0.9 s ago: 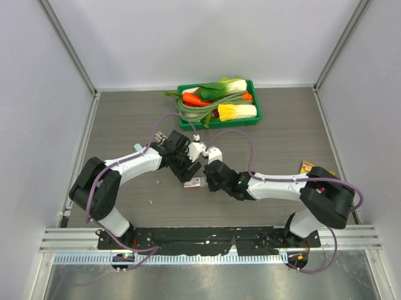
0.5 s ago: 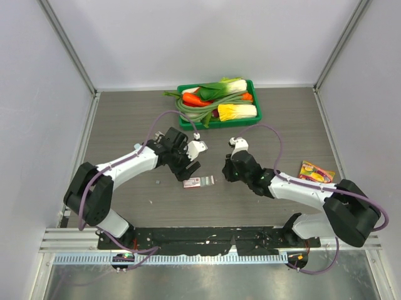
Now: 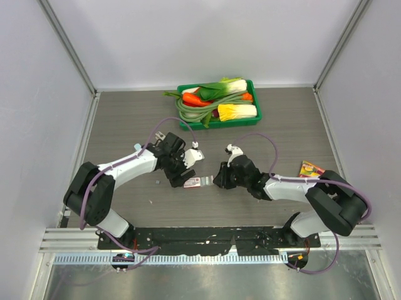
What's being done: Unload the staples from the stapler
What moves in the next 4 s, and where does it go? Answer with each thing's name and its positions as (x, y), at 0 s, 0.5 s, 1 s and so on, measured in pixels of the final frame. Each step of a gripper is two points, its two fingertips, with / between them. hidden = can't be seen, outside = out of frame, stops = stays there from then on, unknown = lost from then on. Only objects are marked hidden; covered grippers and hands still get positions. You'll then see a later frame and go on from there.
small red and white staple box: (199, 182) (199, 182) (199, 182) (197, 182) (195, 182) (193, 182) (201, 184) (208, 187) (209, 187)
robot's left gripper: (176, 171)/(182, 185) (174, 174)/(180, 187) (175, 174)/(181, 187) (177, 173)/(183, 185) (179, 173)/(185, 185) (179, 173)/(185, 185) (179, 176)/(186, 191) (179, 167)/(187, 182) (185, 162)/(194, 177)
robot's right gripper: (214, 181)/(217, 181) (214, 181)/(217, 181) (213, 180)/(216, 180) (211, 181)/(212, 180) (204, 183)/(205, 183) (199, 181)/(202, 181) (207, 181)/(219, 179) (217, 186)/(228, 184) (218, 178)/(232, 177)

